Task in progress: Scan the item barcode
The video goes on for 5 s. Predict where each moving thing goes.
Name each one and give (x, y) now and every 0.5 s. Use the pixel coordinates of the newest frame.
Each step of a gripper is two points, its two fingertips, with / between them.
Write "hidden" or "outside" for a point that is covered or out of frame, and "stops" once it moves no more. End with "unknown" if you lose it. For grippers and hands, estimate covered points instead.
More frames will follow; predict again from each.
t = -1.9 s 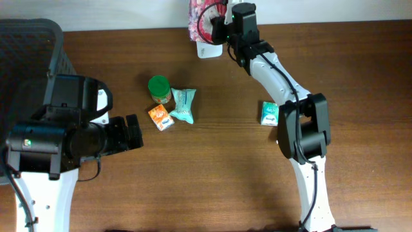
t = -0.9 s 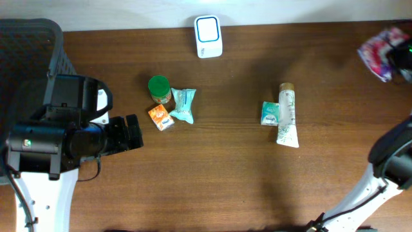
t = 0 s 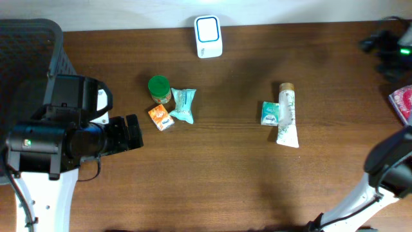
small teal tissue pack: (270, 113) (270, 113) (270, 113) (258, 117) (227, 124) (221, 125) (221, 125) (221, 125) (226, 93) (224, 81) (223, 79)
robot's right gripper: (349, 43)/(367, 62) (220, 91)/(246, 88) (247, 114)/(270, 110) (260, 117)/(260, 117) (227, 121)/(229, 122) (225, 107)/(247, 111) (226, 119)/(241, 121) (219, 122)/(229, 123) (218, 107)/(219, 107) (227, 81)/(227, 81) (225, 78)/(225, 78)

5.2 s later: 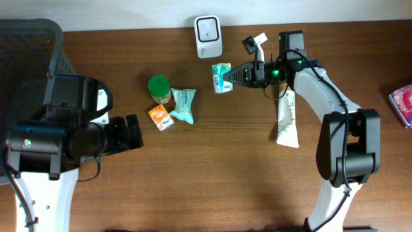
small teal tissue pack: (222, 78) (222, 78) (222, 77) (222, 77) (222, 59) hidden hidden hidden hidden (381, 88) (381, 88)
robot's right gripper: (225, 78)/(225, 78) (225, 78)/(225, 78) (226, 80)/(226, 80) (225, 76)/(225, 76) (223, 94)/(223, 94) (220, 26)/(220, 26) (213, 28)/(214, 28) (272, 24)/(272, 24) (386, 67)/(386, 67) (351, 69)/(379, 79) (292, 56)/(321, 62)

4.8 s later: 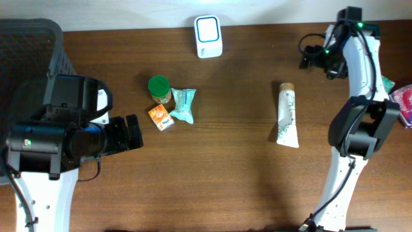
white tube with gold cap: (287, 115) (287, 115) (287, 115) (287, 115) (286, 114) (245, 118) (242, 122) (252, 126) (252, 125) (234, 111) (218, 99)
robot's right gripper: (302, 66)/(328, 73) (259, 76)/(290, 77) (264, 117)/(291, 115) (275, 113)/(300, 112) (285, 114)/(286, 113) (244, 114)/(244, 114) (246, 120)/(252, 120) (246, 113)/(271, 113) (249, 127)/(251, 127) (232, 114)/(232, 114) (214, 101)/(214, 101)

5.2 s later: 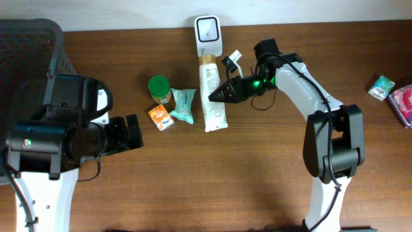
white tube with gold cap: (212, 93) (209, 93) (209, 93) (207, 95) (207, 95) (207, 95) (208, 96) (210, 96) (212, 97) (215, 101) (221, 104)
robot's right gripper: (211, 98)/(211, 98) (208, 97)/(208, 97) (208, 98)/(209, 98) (206, 100)/(206, 100) (207, 100)/(207, 100) (207, 100)/(207, 100) (210, 104)/(210, 104) (210, 104)/(210, 104) (210, 99)/(210, 99) (213, 107)/(213, 107) (217, 108)/(218, 108)

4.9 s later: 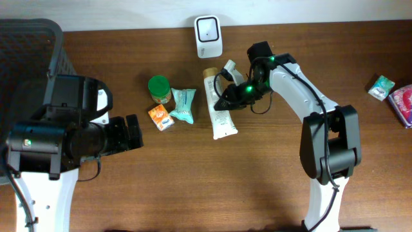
white tube with gold cap: (218, 104) (230, 107) (242, 111) (249, 114) (239, 115) (236, 115) (228, 105) (214, 89) (209, 53) (208, 38) (208, 41)
robot's right gripper: (217, 108)/(217, 108) (219, 107)/(219, 107) (260, 110)/(260, 110) (226, 122)/(238, 119) (237, 106)/(265, 102) (229, 116)/(250, 114) (220, 120)/(232, 119) (215, 99)/(215, 99) (205, 48)/(205, 48) (210, 48)/(210, 48) (210, 45)/(210, 45)

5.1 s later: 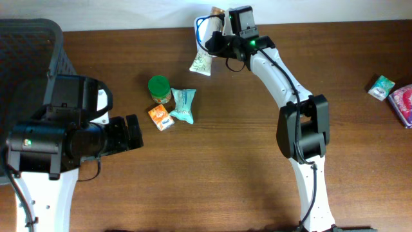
white tube with gold cap: (209, 41) (208, 45) (209, 51) (270, 43) (347, 70) (386, 97) (391, 100) stops
robot's right gripper: (208, 46)/(208, 46) (206, 47)/(206, 47) (207, 56)/(207, 56) (262, 36)/(262, 36) (382, 75)/(382, 75) (394, 91)/(401, 93) (300, 58)/(318, 63) (210, 93)/(235, 88) (196, 91)/(221, 85) (186, 102)/(206, 98) (185, 98)/(202, 95)

